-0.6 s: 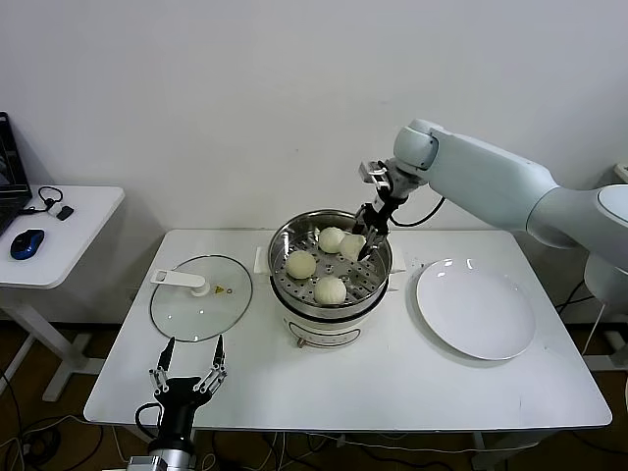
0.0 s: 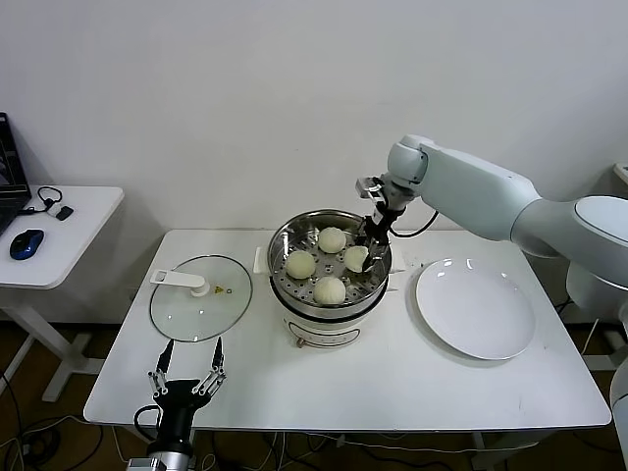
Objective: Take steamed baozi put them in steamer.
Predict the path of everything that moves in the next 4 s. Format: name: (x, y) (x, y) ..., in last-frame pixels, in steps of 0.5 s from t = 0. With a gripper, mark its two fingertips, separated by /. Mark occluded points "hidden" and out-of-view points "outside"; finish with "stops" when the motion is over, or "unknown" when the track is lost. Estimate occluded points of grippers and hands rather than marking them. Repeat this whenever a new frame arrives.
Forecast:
robot's right gripper: (355, 254)/(362, 272) (356, 253)/(365, 277) (351, 246)/(363, 274) (350, 222)/(359, 252) (363, 184)/(360, 219) (399, 170)/(374, 199) (453, 236)/(417, 249) (472, 303)/(434, 310) (475, 327)/(438, 331)

